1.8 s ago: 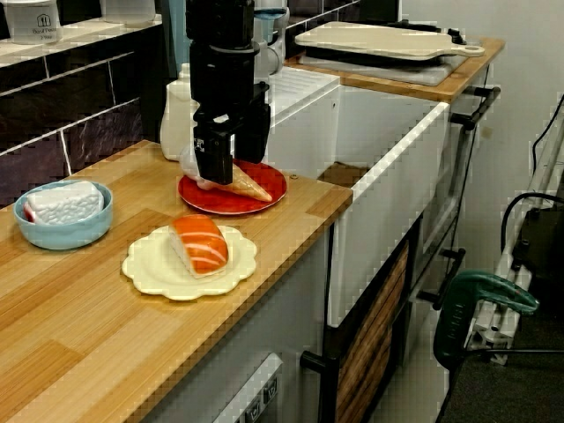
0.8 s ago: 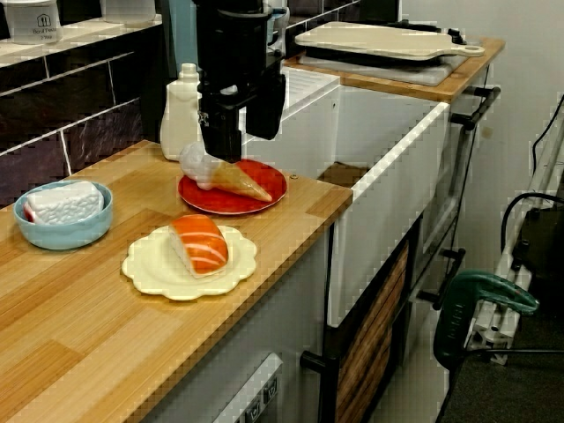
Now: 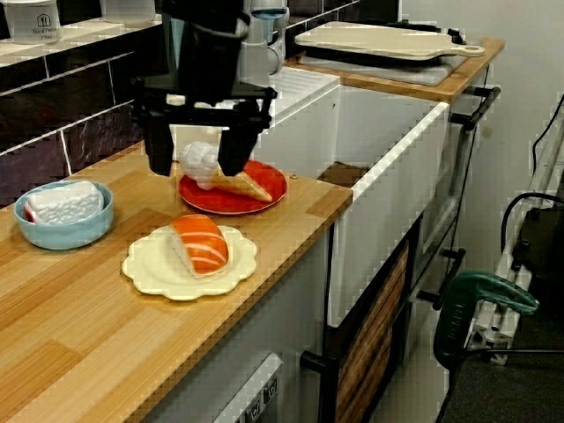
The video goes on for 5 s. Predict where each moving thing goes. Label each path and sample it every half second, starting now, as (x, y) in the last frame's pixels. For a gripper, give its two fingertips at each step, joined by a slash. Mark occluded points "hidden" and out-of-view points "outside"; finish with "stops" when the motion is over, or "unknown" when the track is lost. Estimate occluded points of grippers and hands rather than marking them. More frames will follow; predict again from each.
salmon sushi toy: (198, 245) (198, 245) (198, 245) (199, 245) (202, 244) (208, 231) (215, 209) (219, 178) (218, 170) (217, 181) (217, 192)
black robot gripper: (161, 174)/(231, 174) (159, 189)/(228, 186) (160, 208)/(227, 203) (167, 229)/(229, 222) (171, 240)/(223, 230) (176, 233)/(222, 219) (182, 212)/(224, 196) (188, 185)/(220, 168) (189, 178)/(219, 160) (188, 188)/(219, 167) (187, 198)/(219, 173)

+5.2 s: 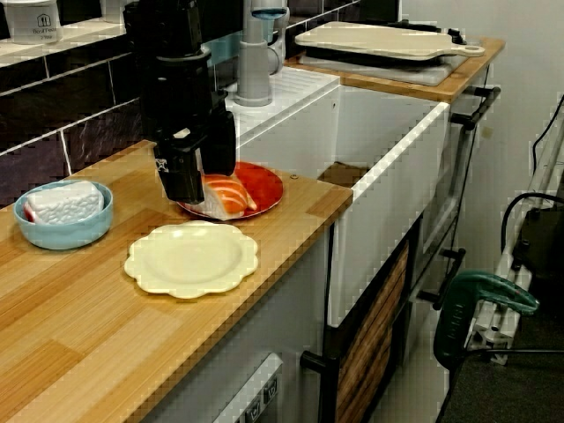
black robot gripper: (187, 202)/(219, 175) (193, 182)/(230, 158) (199, 162)/(241, 142) (197, 143)/(247, 126) (188, 150)/(238, 133) (179, 161)/(227, 143) (175, 164)/(222, 145) (177, 169)/(223, 149) (180, 175)/(225, 155) (180, 180)/(223, 161) (180, 180)/(222, 162)

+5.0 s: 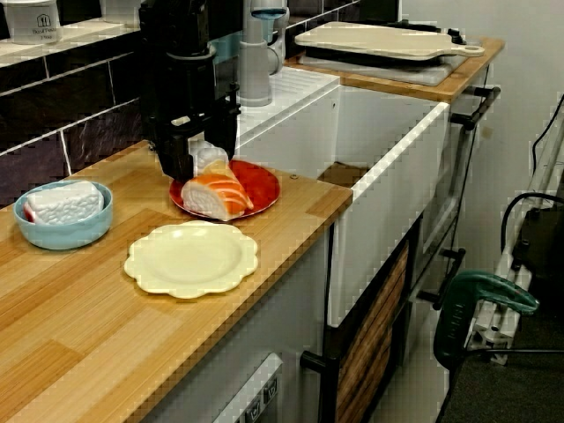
toy ice cream cone: (216, 172) (200, 163) (184, 153) (177, 163) (175, 185) (171, 202) (172, 220) (180, 240) (181, 244) stops
black robot gripper: (180, 180)/(222, 162) (162, 173)/(205, 153) (144, 167)/(188, 145) (136, 175)/(183, 153) (133, 194)/(187, 173) (129, 210)/(184, 191) (126, 223)/(181, 203) (125, 228)/(180, 207) (136, 216)/(191, 195) (150, 199)/(206, 179) (164, 182)/(220, 162)

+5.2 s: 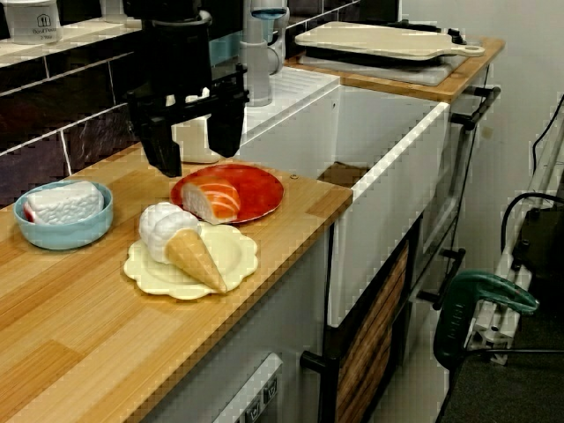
salmon sushi toy: (210, 202) (210, 202) (210, 202) (210, 202) (210, 201) (211, 200) (215, 188) (221, 174) (221, 166) (216, 168) (210, 170)
black robot gripper: (169, 175)/(226, 156) (174, 180)/(230, 161) (179, 184)/(234, 167) (177, 189)/(230, 172) (182, 195)/(228, 180) (188, 203)/(227, 189) (194, 193)/(230, 179) (200, 179)/(235, 165) (202, 170)/(237, 156) (197, 170)/(234, 155) (192, 170)/(231, 155)

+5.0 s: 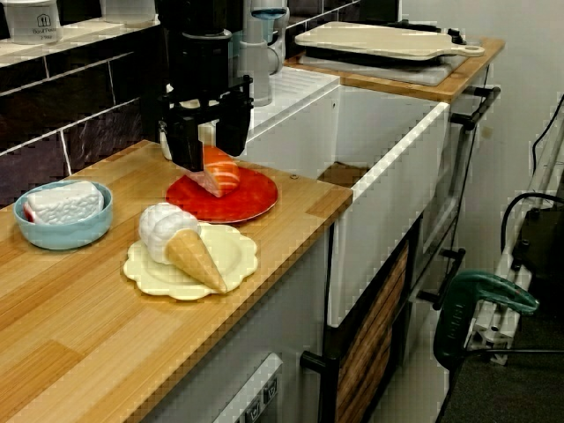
cream plastic jug with handle: (191, 116) (191, 116) (191, 116) (191, 116) (191, 116) (191, 116) (192, 116) (192, 115) (193, 115) (199, 109) (206, 104)
black robot gripper: (192, 170)/(231, 155) (183, 157)/(223, 139) (173, 144)/(215, 123) (182, 127)/(222, 105) (204, 107)/(240, 87) (226, 86)/(257, 68) (232, 78)/(260, 62) (214, 88)/(240, 72) (196, 99)/(220, 83) (201, 101)/(224, 84) (205, 103)/(227, 86)

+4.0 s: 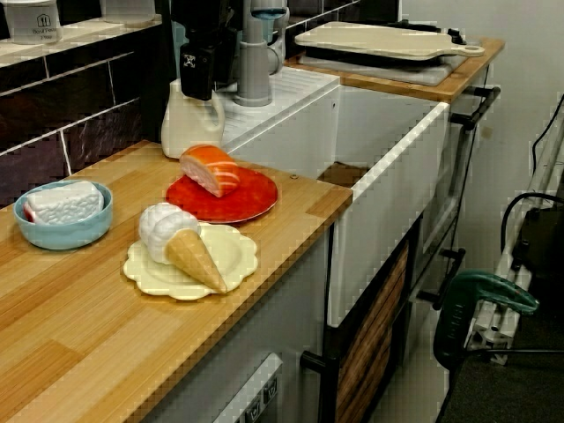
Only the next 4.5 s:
cream plastic jug with handle: (193, 115) (199, 109) (206, 104) (212, 98) (195, 93) (167, 92) (124, 114) (91, 144) (64, 156) (43, 166)
black robot gripper: (196, 99)/(220, 83) (201, 101)/(224, 84) (205, 103)/(227, 86) (210, 104)/(231, 88) (192, 103)/(216, 86) (163, 104)/(191, 87) (120, 128)/(150, 110) (85, 163)/(118, 141) (58, 177)/(94, 154) (36, 189)/(74, 165)

